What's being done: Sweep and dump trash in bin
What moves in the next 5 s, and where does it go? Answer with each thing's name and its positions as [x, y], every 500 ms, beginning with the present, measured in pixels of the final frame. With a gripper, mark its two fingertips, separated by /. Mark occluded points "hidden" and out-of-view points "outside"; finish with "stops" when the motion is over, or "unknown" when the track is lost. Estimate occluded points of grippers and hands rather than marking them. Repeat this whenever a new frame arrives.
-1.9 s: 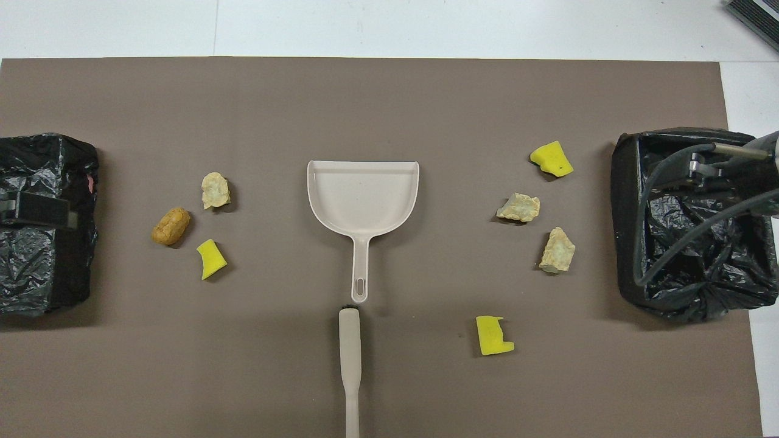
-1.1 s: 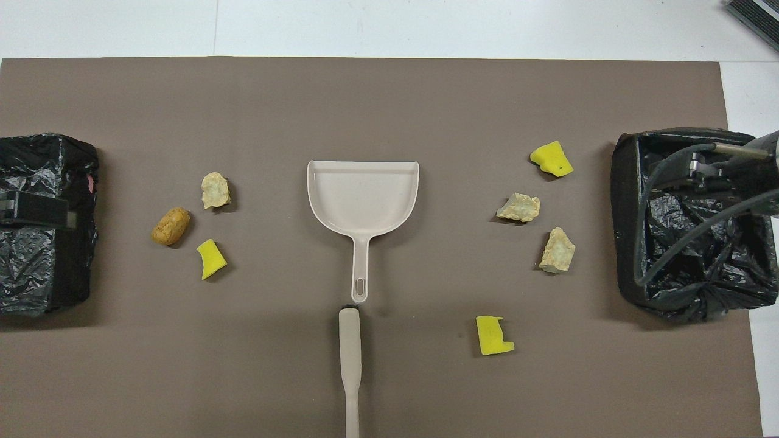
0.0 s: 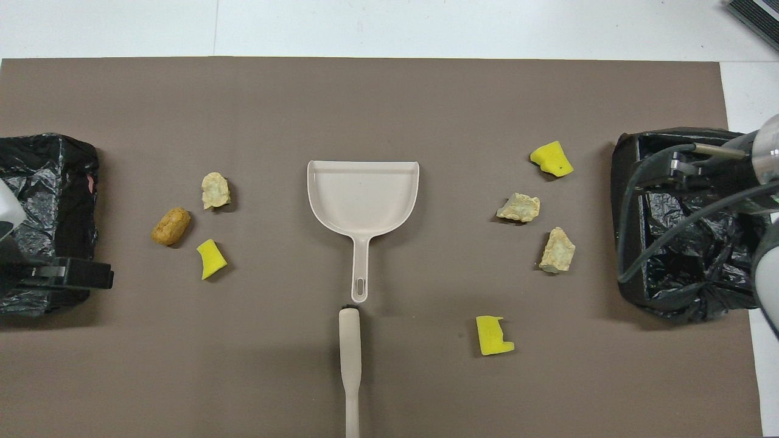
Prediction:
beige dustpan: [363, 214] [363, 214] [363, 214] [363, 214] [363, 214] [363, 208] [369, 186] [382, 186] [395, 188] [389, 189] [386, 190]
robot's left gripper: [105, 278]/[31, 277] [104, 283]/[30, 283] [104, 283]/[30, 283] [104, 283]/[30, 283] [104, 283]/[30, 283] [104, 283]/[30, 283] [141, 338]/[71, 332] [247, 423]/[186, 411] [332, 430]/[278, 424] [372, 418]/[323, 417] [371, 425]/[333, 425]
robot's right gripper: [703, 205]/[635, 189] [578, 199]/[517, 187] [452, 217]/[399, 208] [387, 242]/[343, 236] [377, 243]/[349, 240] [371, 239]/[355, 237] [396, 218]/[381, 224] [431, 201]/[423, 215] [444, 182]/[441, 197] [429, 182]/[427, 197] [424, 182]/[422, 198]

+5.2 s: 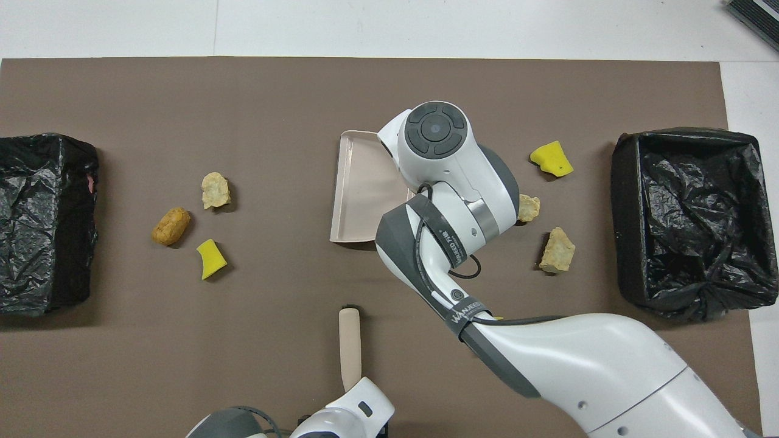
beige dustpan: [386, 190] [385, 191] [385, 191] [384, 189] [383, 189] [381, 195] [376, 202] [375, 203] [375, 203] [369, 208] [362, 214]
beige hand brush: [351, 377] [345, 384] [320, 382] [181, 320] [110, 285] [129, 263] [167, 248] [273, 240] [264, 235] [229, 270] [238, 280]
brown potato-like nugget: [170, 225] [170, 225] [170, 225] [170, 225] [170, 225] [170, 225] [192, 215] [298, 208] stops
pale beige chunk: [215, 191] [215, 191] [215, 191] [215, 191] [215, 191] [215, 191] [217, 191] [302, 179] [298, 178] stops
yellow sponge piece: [211, 258] [211, 258] [211, 258] [211, 258] [211, 258] [211, 258] [211, 258] hidden hidden [240, 252] [262, 243]
robot's left gripper: [364, 426]/[341, 426] [350, 432]/[336, 432] [279, 415]/[264, 414] [147, 345]/[130, 349] [116, 309]/[100, 313] [150, 290]/[136, 292] [226, 278]/[214, 280] [296, 279]/[284, 280] [275, 273]/[262, 276] [231, 310]/[218, 317] [265, 291]/[255, 299]
robot's right gripper: [424, 182]/[423, 198] [425, 182]/[423, 197] [424, 181]/[423, 196] [423, 180]/[422, 195] [423, 181]/[422, 196] [416, 187]/[417, 202] [412, 190]/[412, 205] [412, 191]/[413, 206] [412, 191]/[413, 206] [405, 194]/[406, 209] [394, 203]/[395, 218]

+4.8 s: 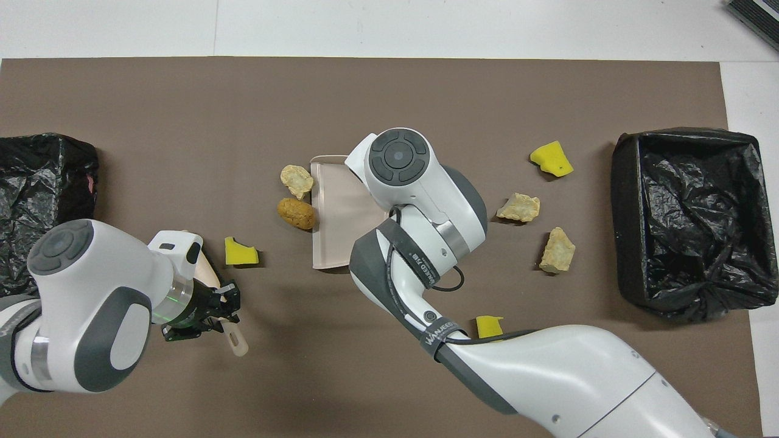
beige dustpan: [364, 212] [358, 219] [358, 219] [358, 220] [359, 222] [360, 223] [362, 224] [373, 218] [441, 209] [568, 211] [687, 223]
beige hand brush: [213, 296] [280, 254] [293, 260] [244, 219] [251, 212] [275, 239] [271, 236] [239, 226] [234, 270] [297, 311] [339, 337]
brown potato-like nugget: [297, 214] [305, 207] [324, 196] [327, 197] [329, 199] [349, 208] [356, 209] [368, 203] [435, 194] [561, 194] [682, 205]
pale beige chunk: [296, 180] [292, 179] [299, 180] [301, 181] [301, 183] [324, 195] [330, 197] [340, 190] [406, 181] [530, 181] [650, 192]
yellow sponge piece: [240, 252] [299, 228] [326, 232] [329, 234] [329, 236] [330, 237] [332, 237] [342, 230] [412, 223] [539, 225] [661, 237]
robot's left gripper: [242, 307]/[232, 315] [294, 288]/[282, 291] [297, 298]/[284, 298] [233, 262]/[220, 259] [241, 249]/[229, 246] [264, 275]/[253, 271] [272, 276]/[259, 274] [222, 266]/[208, 267] [246, 318]/[230, 319] [336, 367]/[322, 367] [348, 375]/[334, 375]
robot's right gripper: [395, 202]/[395, 217] [394, 203]/[396, 218] [395, 204]/[396, 219] [396, 207]/[397, 222] [398, 209]/[398, 225] [398, 210]/[399, 225] [401, 210]/[402, 225] [408, 205]/[409, 220] [481, 193]/[483, 210] [608, 191]/[612, 208] [747, 206]/[750, 223]

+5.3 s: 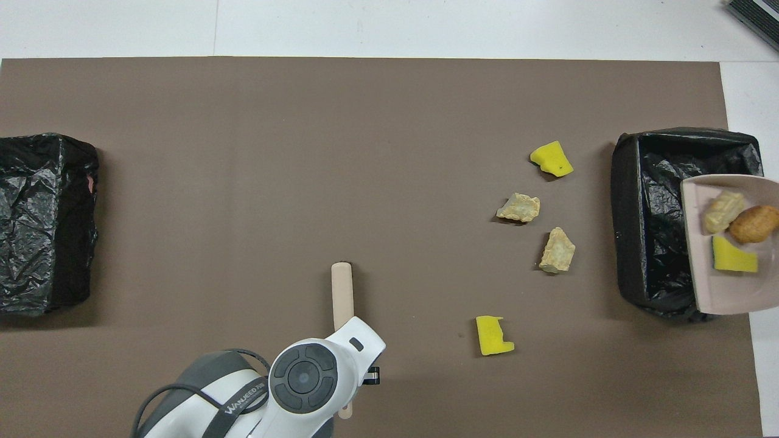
beige dustpan: [757, 242] [778, 237] [770, 227] [755, 221] [755, 220] [753, 210] [750, 199] [713, 183] [618, 163] [506, 148] [413, 159]
brown potato-like nugget: [755, 224] [778, 220] [754, 214] [694, 209] [657, 212] [657, 212] [657, 212] [657, 212] hidden hidden [657, 212]
pale beige chunk: [723, 212] [759, 209] [731, 197] [681, 187] [655, 187] [655, 187] [655, 187] [655, 187] hidden hidden [655, 187]
yellow sponge piece: [733, 255] [770, 252] [747, 244] [717, 240] [707, 240] [704, 220] [705, 211] [705, 211] hidden hidden [705, 211]
robot's left gripper: [351, 375]/[338, 375] [354, 375]/[341, 376] [358, 374]/[336, 374] [361, 342]/[314, 348] [286, 267]/[237, 275] [175, 242]/[116, 247] [106, 214]/[40, 221] stops
robot's right gripper: outside outside outside outside outside outside outside outside [677, 174]/[666, 192] [535, 176]/[517, 184] [412, 196]/[395, 197]

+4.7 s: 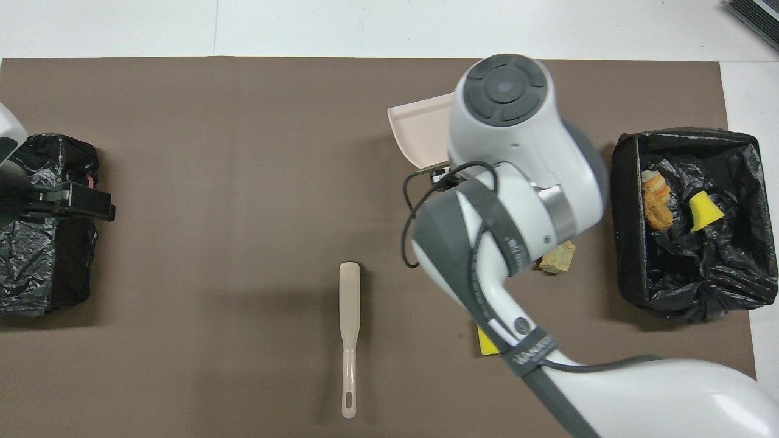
beige dustpan: [455, 147] [373, 170] [340, 184] stops
beige hand brush: [349, 336] [349, 336] [349, 336] [349, 336] [349, 336] hidden [349, 336] [349, 336] [349, 336] [352, 333] [400, 318]
robot's left gripper: [107, 212]/[40, 215] [108, 212]/[41, 215] [108, 212]/[41, 215] [109, 212]/[42, 215] [111, 212]/[44, 215] [112, 212]/[44, 215] [111, 212]/[44, 215] [112, 213]/[44, 215] [112, 213]/[45, 215] [112, 213]/[45, 215] [128, 194]/[61, 195]
robot's right gripper: [478, 183]/[461, 187] [377, 203]/[362, 203] [345, 216]/[330, 216] [353, 209]/[322, 208] [355, 214]/[307, 212] [367, 298]/[319, 297] [368, 366]/[326, 365] [373, 378]/[339, 377] [366, 382]/[340, 382] [357, 383]/[344, 383] [395, 374]/[382, 372]

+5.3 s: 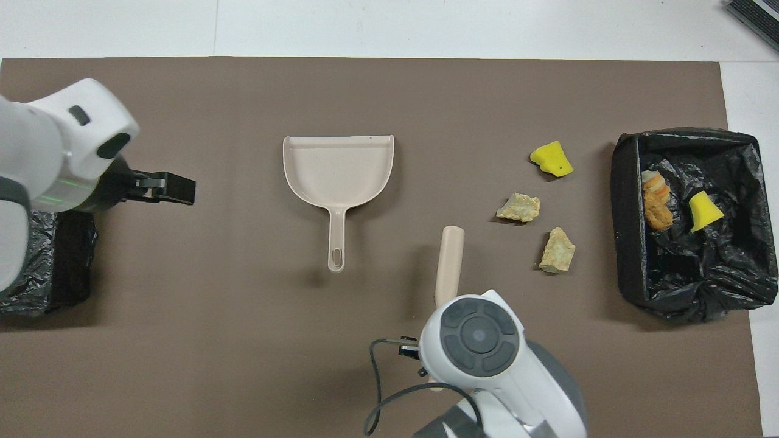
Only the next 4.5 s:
beige dustpan: [338, 187] [338, 187] [338, 187] [338, 187] [335, 177] [317, 160] [285, 165] [262, 190] [302, 212] [316, 223]
beige hand brush: [444, 305] [528, 306] [571, 307] [577, 305] [554, 288] [510, 262] [513, 224] [567, 174] [583, 174] [567, 186]
pale beige chunk: [519, 208] [519, 208] [519, 208] [519, 208] [510, 202] [489, 189] [477, 180] stops
pale beige chunk: [557, 251] [557, 251] [557, 251] [557, 251] [538, 238] [498, 220] [477, 217] stops
robot's left gripper: [187, 196]/[124, 193] [320, 204]/[270, 201] [361, 238]/[315, 237] [359, 247]/[320, 245] [341, 243]/[325, 242] [302, 224]/[286, 216] [218, 220]/[206, 205] [171, 211]/[168, 193] [222, 229]/[220, 213] [243, 242]/[241, 226]
robot's right gripper: [444, 358]/[429, 355] [524, 361]/[509, 356] [571, 360]/[557, 354] [585, 361]/[571, 356] [553, 334]/[540, 330] [499, 311]/[486, 308] [512, 275]/[497, 275] [593, 206]/[579, 209] [614, 204]/[601, 208] [577, 221]/[565, 225]

